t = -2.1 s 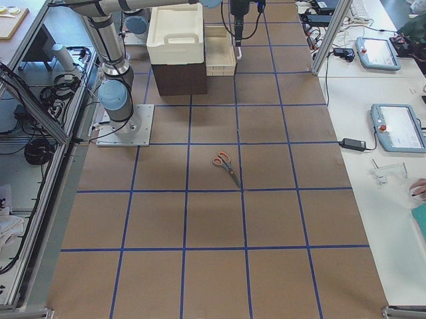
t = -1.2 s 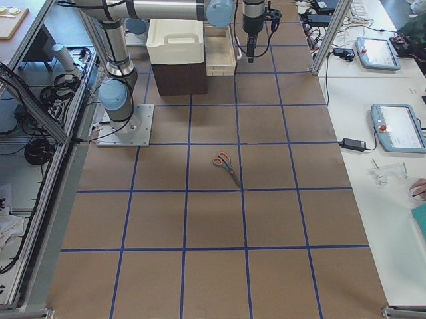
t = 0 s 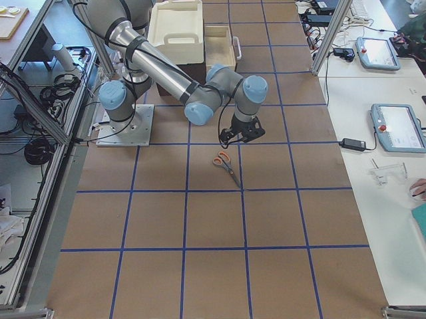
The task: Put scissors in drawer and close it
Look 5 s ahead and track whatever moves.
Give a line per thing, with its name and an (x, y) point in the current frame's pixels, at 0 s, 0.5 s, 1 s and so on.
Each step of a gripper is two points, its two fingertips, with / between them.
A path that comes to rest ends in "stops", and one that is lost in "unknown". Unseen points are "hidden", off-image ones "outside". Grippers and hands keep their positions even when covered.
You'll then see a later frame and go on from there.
orange-handled scissors: (226, 167) (226, 167) (226, 167) (226, 167) (226, 167) (227, 167) (228, 167) (229, 167) (229, 141) (230, 110) (230, 80)
robot's right gripper: (244, 134)/(227, 142) (234, 155)/(218, 162) (232, 164)/(216, 171) (233, 167)/(218, 173) (235, 167)/(220, 173) (235, 166)/(221, 172) (233, 167)/(225, 171) (232, 167)/(227, 170) (237, 154)/(231, 157) (240, 115)/(234, 116) (231, 76)/(225, 76)

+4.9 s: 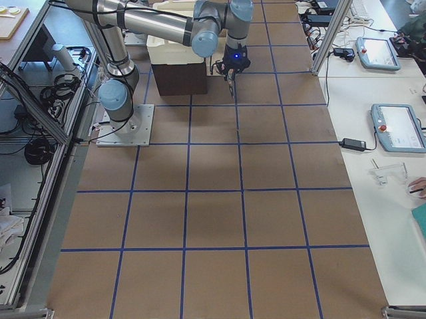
orange-handled scissors: (230, 82) (227, 63) (224, 47) (223, 45) (222, 42) (220, 43) (218, 44) (216, 46) (215, 47) stops
robot's right gripper: (233, 80)/(226, 80) (228, 56)/(221, 56) (228, 44)/(222, 44) (227, 39)/(221, 39) (224, 40)/(218, 40) (221, 42)/(216, 42) (220, 43)/(214, 43) (218, 46)/(213, 45) (217, 45)/(211, 45) (218, 44)/(210, 43) (224, 39)/(215, 39)

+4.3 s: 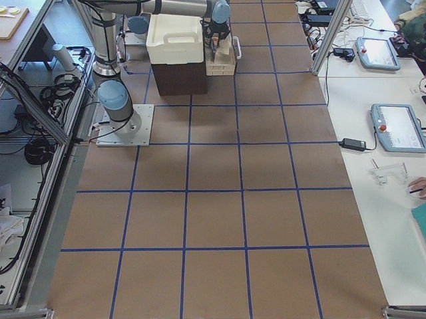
robot's left gripper: outside outside outside outside outside/(244, 5) (250, 17)/(251, 26) (249, 32)/(251, 41) (245, 39)/(247, 48) (239, 38)/(242, 48) (236, 38)/(240, 47) (238, 34)/(241, 43)
robot's right gripper: (217, 44)/(210, 43) (221, 41)/(212, 41) (232, 35)/(223, 36) (244, 44)/(232, 48) (241, 46)/(226, 56) (232, 34)/(226, 48) (238, 27)/(236, 41) (241, 29)/(241, 43) stops

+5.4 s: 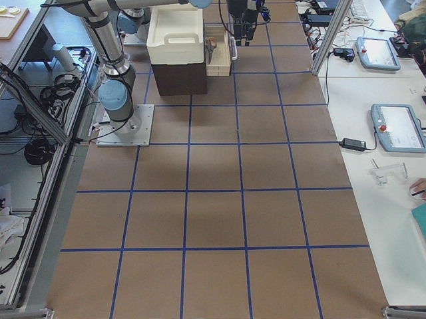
wooden drawer with white handle: (215, 50) (214, 50) (213, 50) (210, 50) (206, 50) (202, 50) (198, 50) (195, 50) (191, 50) stops
robot's left gripper: (244, 35)/(247, 44) (240, 39)/(243, 48) (234, 37)/(237, 47) (231, 37)/(234, 46) (225, 36)/(229, 46) (220, 36)/(224, 47) (216, 35)/(219, 47) (210, 34)/(213, 46) (209, 34)/(212, 46) (222, 26)/(226, 36) (240, 2)/(244, 11)

